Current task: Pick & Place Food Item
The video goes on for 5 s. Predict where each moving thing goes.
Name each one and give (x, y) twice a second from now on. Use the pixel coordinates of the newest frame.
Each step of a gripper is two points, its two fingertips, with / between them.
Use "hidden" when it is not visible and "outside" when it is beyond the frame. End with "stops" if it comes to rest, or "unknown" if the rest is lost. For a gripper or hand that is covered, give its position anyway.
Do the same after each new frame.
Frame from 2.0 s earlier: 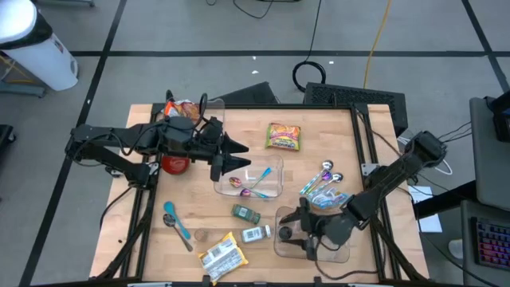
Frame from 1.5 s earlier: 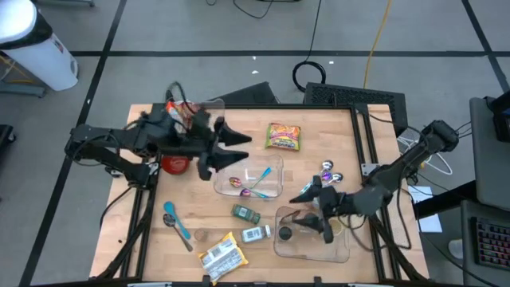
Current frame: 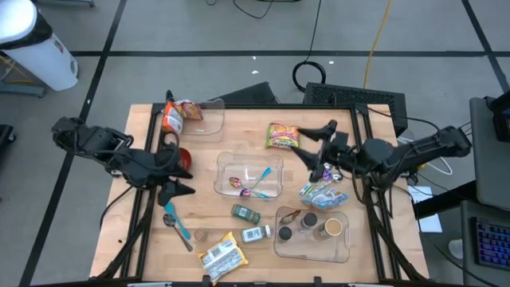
robot's left gripper: (194, 178)/(196, 192) (194, 184)/(197, 197) (190, 202)/(199, 212) (177, 207)/(181, 224) (172, 197)/(165, 214) (164, 192)/(157, 208) (172, 211)/(162, 226) (176, 220)/(167, 235) (178, 214)/(171, 228) (183, 213)/(176, 227) (180, 218)/(178, 224)
robot's right gripper: (291, 146)/(297, 131) (290, 128)/(298, 115) (287, 138)/(294, 122) (288, 155)/(289, 139) (275, 167)/(278, 155) (265, 175)/(269, 165) stops

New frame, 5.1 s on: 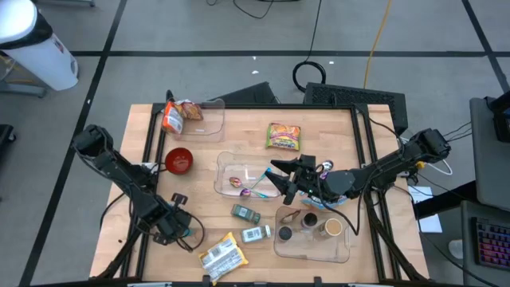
large blue plastic spoon: (175, 219) (169, 214) (178, 203) (210, 187) (232, 184) (242, 187) (251, 190) (252, 188) stops
robot's left gripper: (180, 219)/(178, 223) (174, 215)/(174, 216) (180, 208)/(180, 209) (212, 187)/(212, 188) (249, 177)/(249, 178) (254, 188)/(254, 189) (256, 190)/(257, 191) (258, 189)/(258, 190) (260, 189)/(260, 190) (262, 186)/(263, 188) (267, 172)/(268, 178)
robot's right gripper: (265, 172)/(271, 162) (265, 172)/(270, 162) (265, 172)/(270, 162) (275, 167)/(280, 153) (304, 176)/(306, 159) (290, 195)/(293, 178) (275, 192)/(276, 177) (273, 192)/(274, 179) (274, 186)/(274, 185) stops

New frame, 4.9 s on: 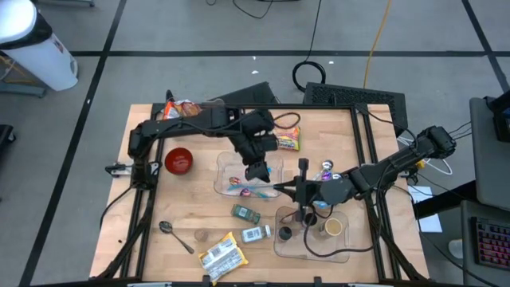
large blue plastic spoon: (255, 187) (247, 177) (240, 167) (237, 164) (242, 170) (247, 176) stops
robot's left gripper: (268, 176)/(268, 182) (254, 143)/(253, 152) (218, 133)/(216, 146) (195, 136)/(192, 149) (186, 144)/(183, 156) (201, 152)/(199, 163) (206, 151)/(204, 162) (209, 152)/(208, 163) (209, 152)/(207, 163) (207, 149)/(206, 160) (164, 124)/(159, 136)
robot's right gripper: (274, 187)/(274, 186) (272, 185)/(272, 185) (266, 162)/(266, 162) (250, 169)/(250, 168) (254, 176)/(254, 176) (260, 177)/(260, 177) (262, 178)/(262, 177) (260, 179)/(260, 179) (256, 180)/(259, 176) (241, 158)/(244, 154) (247, 132)/(251, 128)

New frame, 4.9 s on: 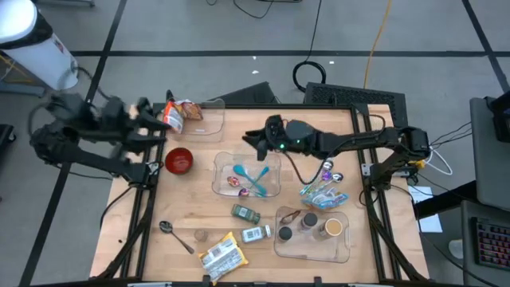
green and pink noodle packet: (283, 136) (283, 136) (283, 136) (283, 136) (283, 136) (282, 135) (282, 134) (282, 131) (281, 133) (280, 151) (280, 151)
robot's left gripper: (175, 128)/(170, 140) (147, 123)/(141, 135) (174, 135)/(171, 146) (193, 128)/(192, 140) (219, 120)/(219, 128) (227, 120)/(228, 128) (223, 109)/(222, 117) (214, 105)/(214, 113) (218, 119)/(219, 125) (244, 130)/(243, 136) (267, 135)/(266, 142)
robot's right gripper: (242, 137)/(245, 133) (281, 129)/(286, 127) (294, 151)/(299, 150) (291, 150)/(295, 150) (295, 145)/(299, 145) (296, 146)/(300, 145) (293, 144)/(295, 144) (288, 134)/(288, 134) (290, 126)/(290, 126) (291, 149)/(291, 149) (291, 141)/(291, 141)

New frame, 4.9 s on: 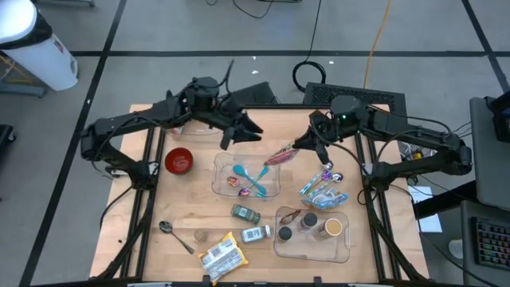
green and pink noodle packet: (282, 155) (273, 135) (269, 129) (268, 127) (266, 126) (265, 125) (265, 125) (264, 124) (239, 102) (214, 87) (184, 96)
robot's left gripper: (263, 133)/(261, 140) (273, 123)/(275, 134) (264, 116)/(268, 127) (261, 110)/(265, 121) (263, 112)/(267, 120) (266, 117)/(266, 119) (266, 118)/(266, 119) (266, 117)/(266, 118) (248, 101)/(248, 101) (205, 70)/(205, 70) (173, 82)/(173, 82)
robot's right gripper: (292, 146)/(292, 146) (283, 127)/(283, 127) (269, 116)/(269, 116) (265, 115)/(265, 115) (265, 116)/(265, 116) (265, 118)/(265, 118) (265, 119)/(265, 119) (266, 117)/(266, 115) (274, 92)/(274, 90) (288, 65)/(288, 63) (288, 73)/(287, 68)

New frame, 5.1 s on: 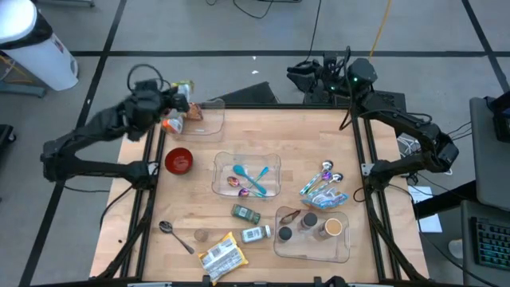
green and pink noodle packet: (178, 97) (180, 104) (182, 111) (181, 112) (180, 112) (182, 113) (183, 117) (187, 119) (192, 121) (198, 123) (200, 124)
robot's left gripper: (177, 87)/(177, 87) (180, 98)/(181, 98) (181, 106)/(181, 106) (176, 108)/(176, 108) (177, 110)/(178, 109) (179, 104)/(181, 103) (179, 104)/(184, 100) (177, 98)/(187, 94) (175, 94)/(184, 91) (197, 92)/(206, 95) (204, 103)/(212, 109)
robot's right gripper: (287, 74)/(287, 69) (285, 83)/(285, 78) (284, 84)/(284, 79) (284, 83)/(285, 79) (284, 81)/(285, 77) (282, 84)/(283, 80) (281, 88)/(282, 84) (281, 88)/(282, 85) (281, 88)/(282, 84) (280, 91)/(281, 86) (278, 98)/(280, 93)

